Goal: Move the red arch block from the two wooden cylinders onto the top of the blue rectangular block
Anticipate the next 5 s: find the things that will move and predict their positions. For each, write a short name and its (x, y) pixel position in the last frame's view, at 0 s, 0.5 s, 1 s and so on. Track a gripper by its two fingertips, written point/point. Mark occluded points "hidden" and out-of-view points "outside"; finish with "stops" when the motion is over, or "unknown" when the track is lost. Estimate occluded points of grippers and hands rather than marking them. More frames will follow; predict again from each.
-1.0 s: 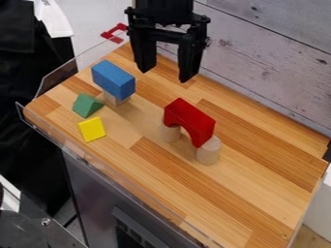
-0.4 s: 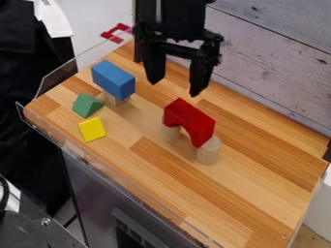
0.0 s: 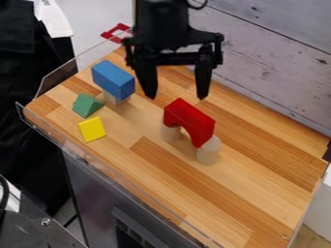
red arch block: (189, 122) (189, 122) (189, 122) (189, 122) (189, 122) (190, 122) (181, 113) (155, 91) (129, 70) (108, 54) (112, 64)
black robot gripper: (153, 98)/(201, 99) (162, 115)/(202, 99) (175, 118)/(207, 93) (176, 125)/(208, 103) (175, 133)/(202, 109) (178, 129)/(200, 111) (170, 119)/(189, 102) (143, 96)/(163, 81) (115, 74)/(136, 60) (95, 58)/(116, 45) (99, 68)/(120, 54)

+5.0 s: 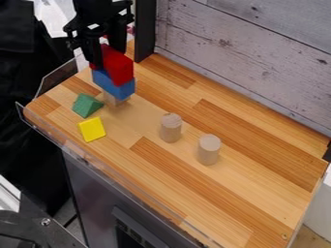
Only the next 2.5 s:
black robot gripper: (99, 68)/(120, 54) (101, 68)/(126, 55) (97, 62)/(128, 45) (108, 44)/(146, 34) (135, 51)/(183, 51) (164, 73)/(201, 87)

